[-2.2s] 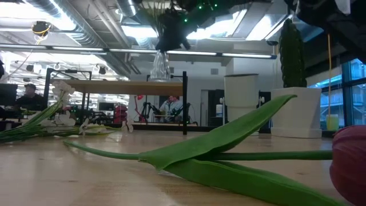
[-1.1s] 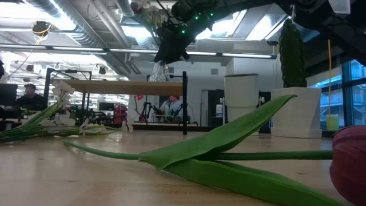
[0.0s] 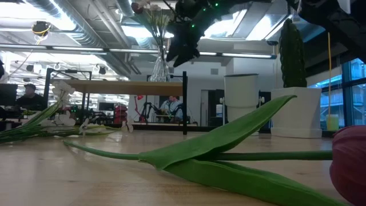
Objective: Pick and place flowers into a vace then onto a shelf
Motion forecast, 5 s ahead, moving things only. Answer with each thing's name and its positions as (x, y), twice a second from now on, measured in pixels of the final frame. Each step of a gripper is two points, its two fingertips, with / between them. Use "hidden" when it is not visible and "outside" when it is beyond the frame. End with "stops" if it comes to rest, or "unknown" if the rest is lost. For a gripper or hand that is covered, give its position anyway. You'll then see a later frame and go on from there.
robot's left gripper: outside outside outside outside (113, 14)/(118, 7) (71, 45)/(78, 46) (49, 82)/(60, 83) (38, 88)/(50, 90) (22, 86)/(42, 89) (21, 86)/(44, 89) (13, 110)/(37, 113)
robot's right gripper: (165, 60)/(172, 66) outside/(179, 14) outside outside outside outside outside stops

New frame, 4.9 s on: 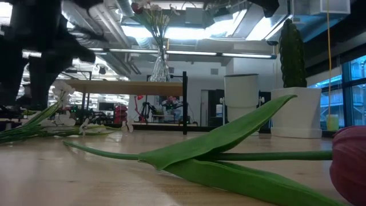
bunch of white flowers: (50, 123) (50, 125) (50, 126) (62, 104) (91, 22) hidden hidden hidden hidden hidden hidden
robot's left gripper: (14, 98)/(37, 103) outside/(26, 138) (2, 137)/(23, 138) (30, 131)/(31, 131) (96, 6)/(95, 5) outside outside outside outside outside outside

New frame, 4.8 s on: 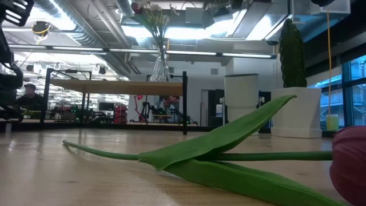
bunch of white flowers: hidden hidden hidden hidden hidden (9, 5) (15, 7) (33, 7) (43, 12) (35, 14) (45, 15)

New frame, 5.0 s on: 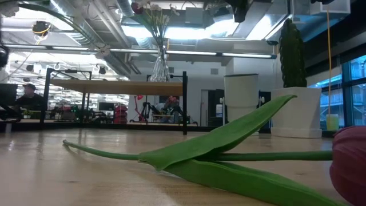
robot's left gripper: outside (41, 3)/(41, 3) outside outside outside outside outside outside outside (42, 5)/(42, 5) (42, 5)/(42, 5)
robot's right gripper: outside outside outside/(193, 2) outside/(201, 3) outside outside/(253, 14) outside outside/(281, 62) (294, 77)/(287, 116) (299, 141)/(292, 158) (299, 162)/(296, 169)

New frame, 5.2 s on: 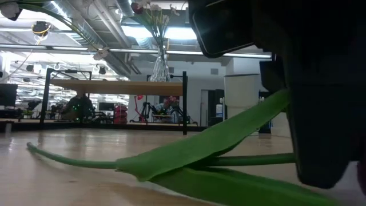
dark red tulip with green leaves: (239, 161) (139, 75) (58, 6) hidden hidden hidden hidden hidden hidden hidden hidden
robot's left gripper: (42, 5)/(42, 4) outside outside outside outside outside outside outside outside outside outside
robot's right gripper: (306, 152)/(304, 158) (244, 28)/(244, 29) outside outside outside outside outside outside outside outside outside

